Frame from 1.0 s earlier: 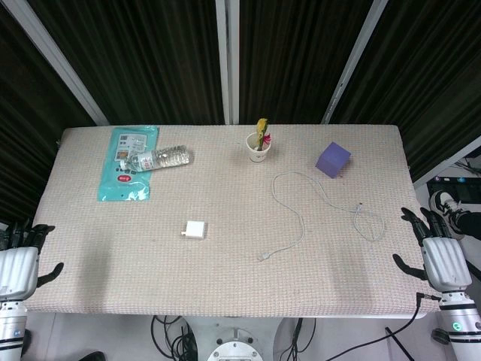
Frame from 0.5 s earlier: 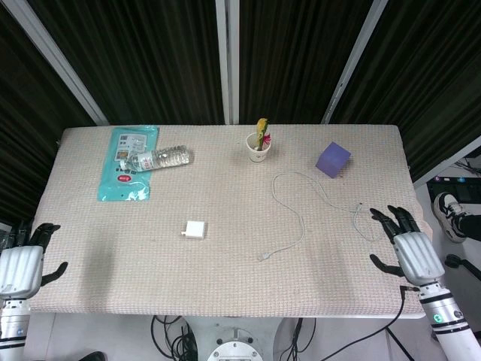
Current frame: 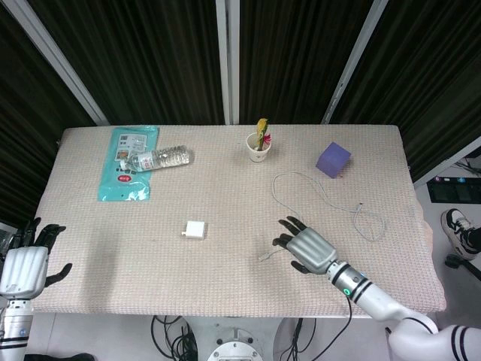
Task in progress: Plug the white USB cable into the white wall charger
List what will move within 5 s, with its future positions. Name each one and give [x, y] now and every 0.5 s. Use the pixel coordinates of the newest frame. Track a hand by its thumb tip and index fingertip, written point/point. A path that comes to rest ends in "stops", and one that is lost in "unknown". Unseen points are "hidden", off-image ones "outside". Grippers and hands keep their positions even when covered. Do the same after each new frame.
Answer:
white USB cable: [323, 212] [323, 212] [323, 212] [323, 212] [323, 212] [325, 210] [329, 205] stops
left robot hand: [71, 265]/[65, 228] [71, 264]/[66, 227] [71, 263]/[67, 227] [71, 263]/[66, 227] [70, 263]/[65, 227] [81, 257]/[80, 221] [129, 240]/[136, 206] [180, 240]/[190, 214] [187, 238]/[194, 217] [190, 236]/[196, 217] [189, 233]/[194, 215]
right robot hand: [292, 262]/[274, 244] [275, 259]/[263, 246] [269, 257]/[260, 250] [268, 258]/[261, 251] [268, 258]/[262, 251] [273, 250]/[267, 243] [289, 224]/[284, 217] [302, 215]/[297, 208] [304, 217]/[300, 210] [304, 218]/[300, 211] [298, 220]/[293, 213]

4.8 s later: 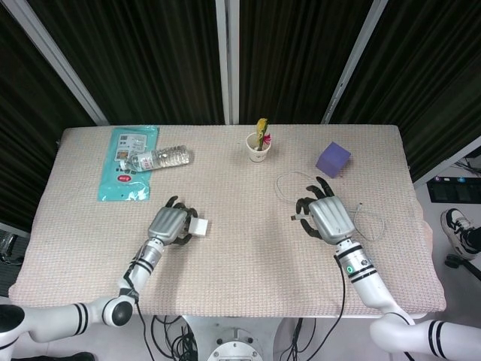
white wall charger: [198, 226] [195, 223] [197, 207] [207, 203] [209, 202] [211, 201] [211, 200] [210, 200] [198, 203] [192, 211] [189, 218]
white USB cable: [331, 204] [328, 204] [323, 203] [312, 201] [310, 200] [308, 200] [307, 200] [306, 200] [302, 201] [299, 203] [297, 205]
left robot hand: [191, 235]/[196, 217] [187, 231]/[192, 213] [191, 217]/[193, 198] [201, 214]/[202, 194] [203, 213]/[205, 193] [205, 213]/[207, 192] [205, 212]/[206, 191] [205, 211]/[207, 190] [193, 214]/[195, 194] [159, 213]/[159, 186] [128, 212]/[126, 178]
right robot hand: [302, 220]/[298, 213] [291, 220]/[286, 212] [269, 216]/[265, 210] [239, 208]/[235, 201] [234, 205]/[230, 198] [230, 203]/[226, 196] [227, 203]/[223, 196] [225, 203]/[222, 196] [244, 210]/[238, 169] [289, 215]/[284, 164] [328, 218]/[327, 166]

